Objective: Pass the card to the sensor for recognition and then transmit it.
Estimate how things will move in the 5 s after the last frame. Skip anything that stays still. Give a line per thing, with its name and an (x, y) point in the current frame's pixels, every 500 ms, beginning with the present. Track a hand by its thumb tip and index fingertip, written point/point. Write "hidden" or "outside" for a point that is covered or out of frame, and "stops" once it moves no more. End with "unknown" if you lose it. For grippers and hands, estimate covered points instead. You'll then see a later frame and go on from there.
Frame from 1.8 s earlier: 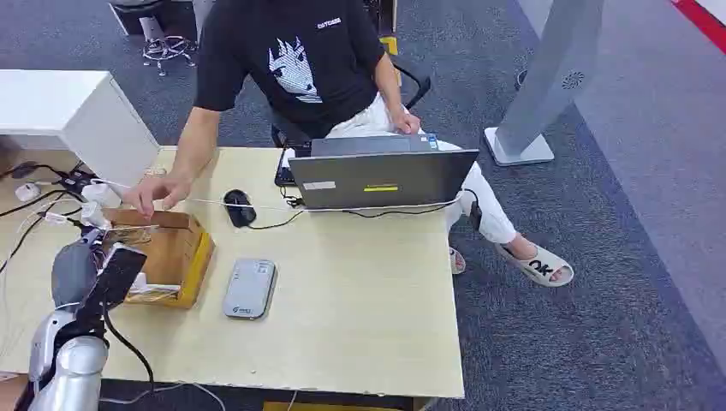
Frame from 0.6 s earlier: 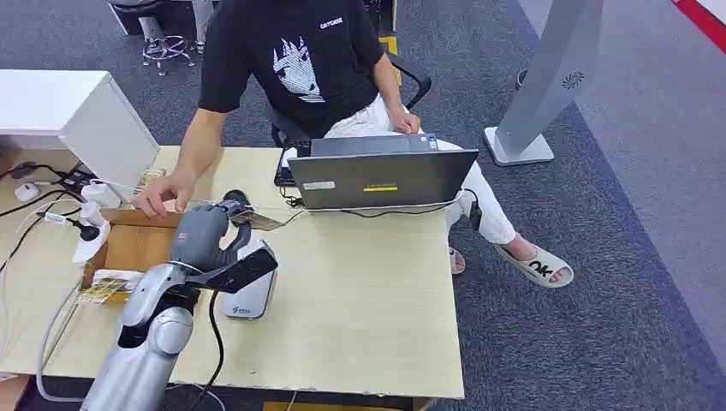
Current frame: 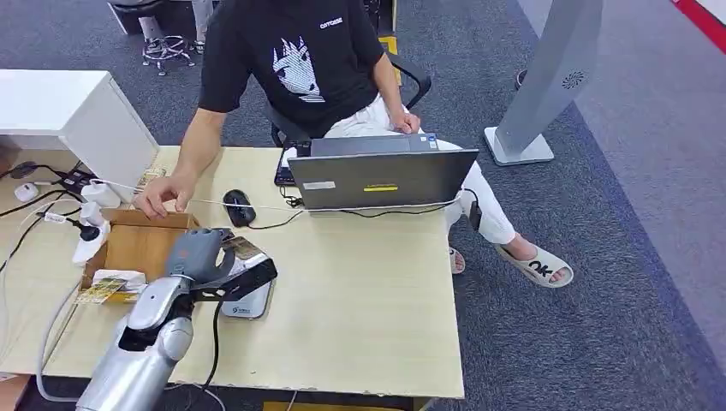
gold patterned card: (240, 250) (236, 255) (235, 262) (224, 247) (203, 215) (162, 171) (171, 157) (211, 166) (217, 182) (222, 182) (226, 178)
grey robot hand: (229, 249)/(228, 237) (227, 257)/(226, 245) (233, 263)/(233, 251) (226, 246)/(229, 237) (199, 213)/(204, 204) (154, 170)/(160, 161) (142, 178)/(136, 128) (154, 215)/(138, 128) (177, 234)/(160, 147) (205, 261)/(202, 184) (171, 313)/(178, 238)
human hand on the left: (179, 209)/(163, 216) (179, 209)/(164, 216) (181, 210)/(165, 216) (181, 209)/(165, 216) (197, 207)/(180, 213) (178, 180)/(175, 209) (188, 174)/(158, 183) (222, 162)/(226, 175) (220, 184)/(213, 193) (222, 188)/(212, 195) (196, 186)/(177, 192)

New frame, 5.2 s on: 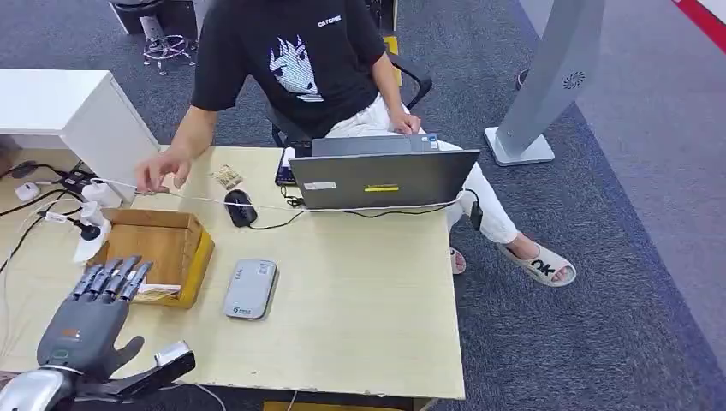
grey robot hand: (141, 339)/(150, 263) (115, 350)/(118, 272) (109, 349)/(108, 272) (119, 336)/(111, 266) (130, 330)/(126, 269) (142, 326)/(137, 269) (157, 320)/(162, 257) (160, 313)/(165, 256) (147, 304)/(151, 286) (142, 306)/(145, 288) (137, 306)/(141, 290)
human hand on the left: (178, 185)/(154, 191) (166, 209)/(149, 217) (170, 212)/(152, 220) (169, 213)/(149, 219) (168, 213)/(149, 218) (168, 213)/(149, 218) (167, 213)/(149, 218) (170, 214)/(150, 218) (172, 215)/(153, 220) (168, 214)/(149, 219) (164, 213)/(145, 218)

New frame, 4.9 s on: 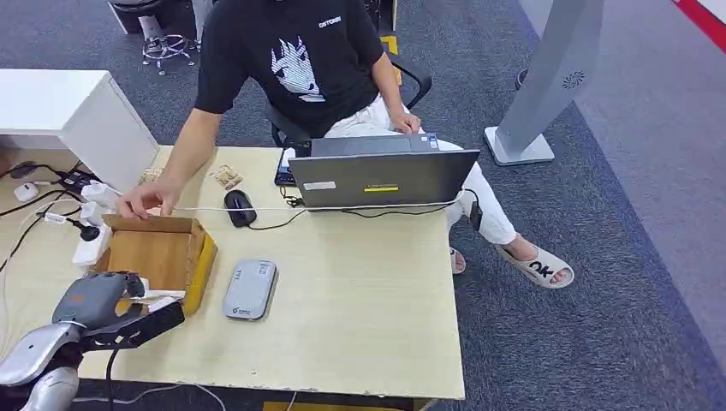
gold patterned card: (147, 299) (146, 299) (151, 289) (157, 251) (142, 188) (140, 172) (145, 165) (198, 176) (204, 182) (213, 173) (221, 164)
grey robot hand: (137, 307)/(141, 290) (136, 305)/(140, 290) (138, 292)/(143, 279) (140, 253)/(144, 241) (121, 192)/(124, 180) (121, 177)/(122, 163) (137, 179)/(117, 132) (143, 240)/(110, 157) (138, 246)/(90, 174) outside outside
human hand on the left: (165, 213)/(145, 218) (164, 213)/(145, 218) (163, 213)/(145, 218) (163, 202)/(141, 210) (126, 171)/(134, 196) (113, 153)/(128, 179) (118, 141)/(130, 174) (198, 174)/(210, 179) (202, 179)/(219, 186) (210, 169)/(230, 177) (218, 160)/(241, 167)

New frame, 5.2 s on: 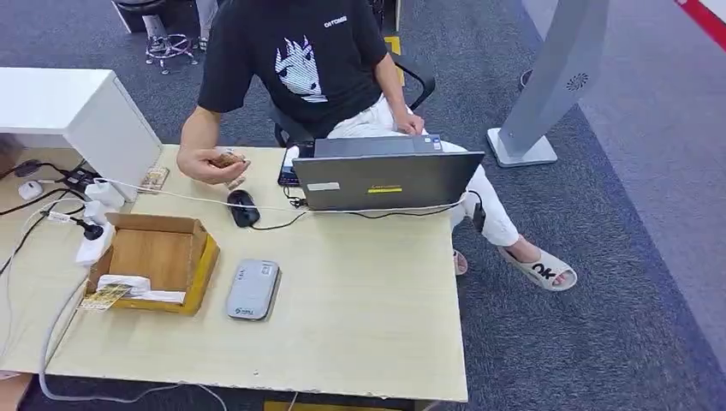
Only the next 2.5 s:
gold patterned card: (225, 160) (217, 168) (223, 165) (174, 219) (155, 281) (148, 299)
human hand on the left: (221, 156)/(245, 163) (220, 164)/(231, 165) (219, 166)/(231, 169) (163, 209)/(169, 219) (146, 272)/(147, 282) (144, 293)/(144, 303)
human hand on the right: (399, 127)/(410, 136) (399, 127)/(410, 136) (399, 127)/(410, 136) (431, 140)/(446, 146) stops

